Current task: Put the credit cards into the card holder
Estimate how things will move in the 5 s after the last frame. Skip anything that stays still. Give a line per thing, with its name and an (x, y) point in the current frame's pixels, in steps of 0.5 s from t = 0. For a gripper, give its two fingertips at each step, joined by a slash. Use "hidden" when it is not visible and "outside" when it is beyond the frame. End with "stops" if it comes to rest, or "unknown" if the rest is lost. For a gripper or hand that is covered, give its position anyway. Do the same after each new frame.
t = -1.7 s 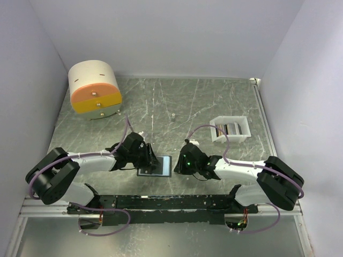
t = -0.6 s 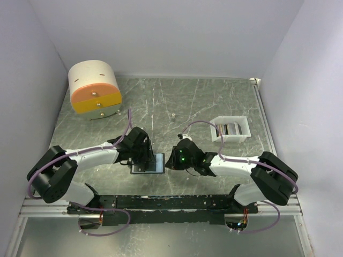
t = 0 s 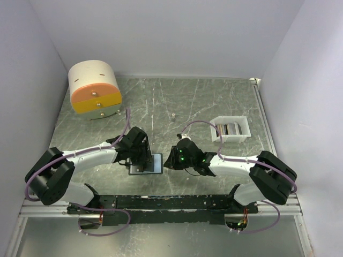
black card holder with clear sleeves: (146, 164) (152, 164) (153, 164) (153, 164) (154, 164) (155, 164) (155, 164) (154, 164) (156, 164) (158, 164) (160, 164)
dark credit card: (149, 164) (149, 164) (149, 164) (154, 164) (160, 163) (161, 163) (161, 163) (161, 163) (160, 163) (158, 163) (153, 164)
robot's left gripper: (145, 163)/(153, 161) (149, 162)/(155, 161) (149, 163)/(155, 161) (151, 163)/(154, 162) (155, 163)/(155, 163) (153, 161)/(157, 160) (139, 160)/(146, 158) (135, 165)/(140, 164) (138, 166)/(140, 165) (142, 166)/(144, 165) (144, 167)/(146, 166)
robot's right gripper: (164, 165)/(166, 165) (163, 165)/(165, 165) (164, 162)/(166, 163) (165, 163)/(167, 164) (165, 164)/(168, 164) (166, 162)/(170, 162) (164, 162)/(169, 162) (162, 163)/(168, 163) (159, 163)/(164, 163) (154, 163)/(158, 163) (152, 163)/(156, 164)

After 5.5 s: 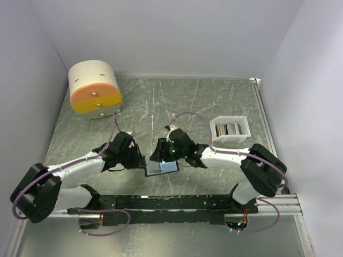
robot's left gripper: (141, 166)/(146, 165) (137, 150)/(151, 148) (135, 138)/(150, 141) (132, 139)/(148, 143) (131, 138)/(147, 142) stops
robot's right gripper: (150, 158)/(157, 158) (177, 130)/(185, 129) (222, 122)/(229, 122) (231, 126)/(237, 125) (235, 128)/(240, 127) (237, 127)/(239, 126) (239, 121)/(240, 121) (228, 122)/(235, 122) (219, 126)/(225, 126) (217, 136)/(222, 136) (219, 133)/(225, 133)

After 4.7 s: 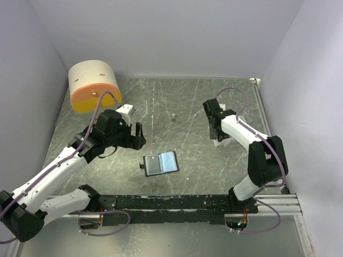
robot's right gripper: (216, 138)/(222, 138) (222, 126)/(227, 125) (228, 126)/(230, 125) (231, 126)/(233, 125) (229, 127)/(232, 126) (230, 128)/(233, 127) (233, 128)/(236, 127) (235, 128)/(237, 127) (235, 128)/(238, 127) (235, 126)/(236, 126) (234, 125)/(235, 124)

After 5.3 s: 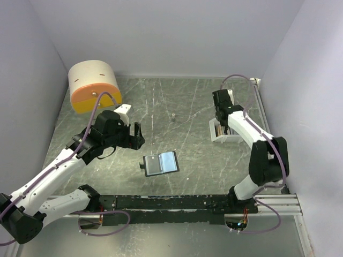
silver credit card with black stripe: hidden (218, 123) (193, 136) (170, 153) (167, 155) (163, 156) (163, 158) (163, 159) (163, 161) stops
robot's left gripper: (128, 136)/(144, 140) (137, 142)/(141, 143) (146, 156)/(146, 156) (147, 164)/(147, 164) (145, 166)/(145, 166) stops
robot's right gripper: (231, 123)/(232, 123) (220, 115)/(221, 115) (193, 134)/(193, 134) (171, 151)/(172, 151) (165, 152)/(165, 152) (164, 153)/(165, 153) (166, 153)/(167, 153) (166, 153)/(167, 153) (165, 158)/(166, 158) (167, 160)/(167, 160) (168, 161)/(168, 161)

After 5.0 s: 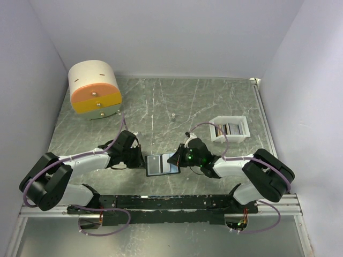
silver credit card with black stripe: (165, 163) (165, 164) (162, 164) (161, 164) stops
robot's left gripper: (146, 167)/(146, 167) (146, 167)/(146, 167) (147, 167)/(147, 167) (147, 167)/(147, 167) (147, 168)/(147, 168) (147, 168)/(147, 168) (147, 162)/(148, 162) (144, 154)/(148, 153) (135, 150)/(150, 151) stops
robot's right gripper: (168, 161)/(168, 161) (168, 161)/(168, 162) (163, 162)/(166, 162) (166, 162)/(171, 162) (158, 164)/(163, 164) (156, 164)/(160, 165) (162, 162)/(167, 161) (167, 161)/(172, 161) (175, 141)/(182, 140) (220, 126)/(228, 125) (235, 122)/(242, 122)

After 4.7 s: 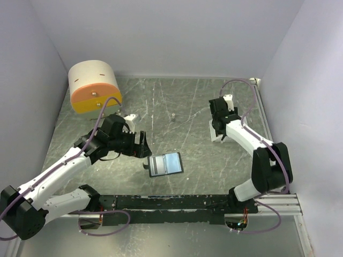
robot's left gripper: (137, 150)/(151, 153) (137, 149)/(151, 153) (137, 149)/(150, 153) (137, 149)/(150, 153) (137, 149)/(150, 153) (137, 149)/(150, 153) (137, 149)/(150, 153) (137, 149)/(150, 153) (136, 149)/(150, 152) (135, 147)/(149, 151) (136, 145)/(146, 146)
robot's right gripper: (230, 125)/(237, 125) (236, 123)/(242, 122) (238, 126)/(244, 124) (240, 125)/(244, 124) (242, 123)/(244, 123) (241, 125)/(245, 124) (242, 127)/(245, 126) (244, 126)/(246, 126) (243, 125)/(244, 125) (238, 115)/(239, 115) (217, 111)/(217, 111)

